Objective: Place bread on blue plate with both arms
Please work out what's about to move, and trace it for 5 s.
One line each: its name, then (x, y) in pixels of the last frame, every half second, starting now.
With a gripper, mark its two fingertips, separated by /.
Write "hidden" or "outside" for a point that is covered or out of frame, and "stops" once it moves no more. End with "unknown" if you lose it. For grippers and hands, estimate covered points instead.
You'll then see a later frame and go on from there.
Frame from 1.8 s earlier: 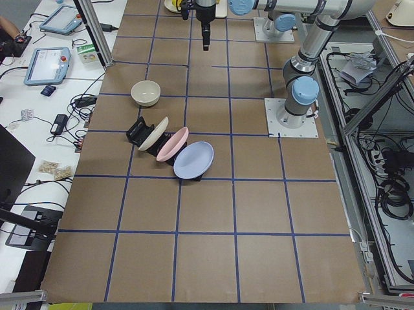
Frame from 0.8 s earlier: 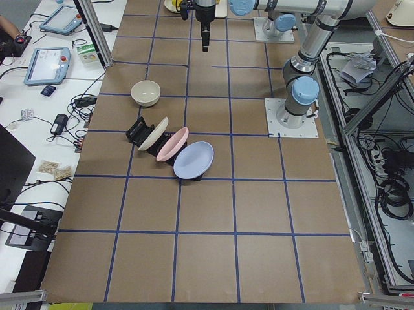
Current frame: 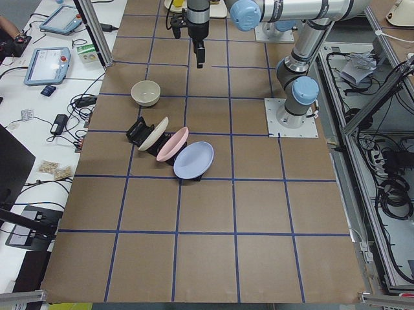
blue plate: (193, 160) (193, 160) (193, 160) (193, 160) (193, 160) (193, 160) (193, 160) (193, 160) (194, 160) (195, 158) (199, 151)
left gripper: (200, 68)/(200, 64) (203, 104)/(205, 100) (206, 139)/(211, 135) (201, 164)/(206, 160) (196, 179)/(200, 174) (196, 184)/(200, 179) (195, 187)/(199, 182) (196, 186)/(200, 182) (196, 186)/(199, 181) (195, 183)/(197, 181) (194, 178)/(197, 176)

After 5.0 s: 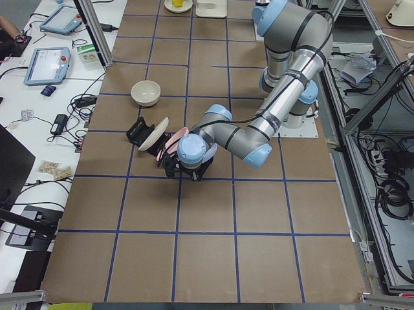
blue plate: (199, 152) (209, 144) (201, 119) (190, 93) (181, 70) (182, 63) (182, 56) (183, 56) (184, 59) stops
yellow ridged bread: hidden hidden hidden hidden hidden hidden (193, 6) (192, 14) (191, 25) hidden hidden
left gripper: (194, 178)/(197, 176) (202, 167)/(204, 165) (195, 139)/(198, 137) (187, 109)/(189, 107) (179, 82)/(182, 79) (180, 75)/(182, 73) (181, 69)/(183, 66) (181, 69)/(183, 66) (182, 72)/(184, 68) (177, 78)/(179, 74) (172, 83)/(174, 78)
right gripper: outside outside outside outside outside outside (193, 9)/(193, 5) (192, 16)/(192, 12) (190, 27)/(190, 23) (187, 38)/(187, 34) (185, 49)/(185, 45)

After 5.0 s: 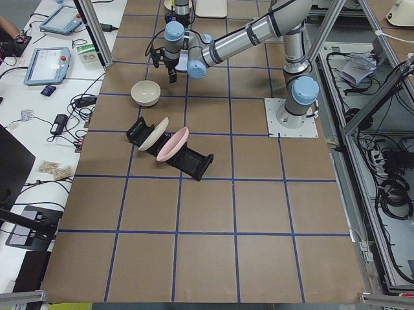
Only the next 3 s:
left gripper: (172, 83)/(174, 79) (179, 71)/(180, 67) (186, 59)/(186, 55) (191, 54)/(191, 50) (195, 55)/(195, 51) (199, 56)/(199, 52) (201, 57)/(201, 52)
right gripper: (185, 49)/(185, 45) (187, 53)/(187, 49) (189, 56)/(189, 52) outside outside outside outside

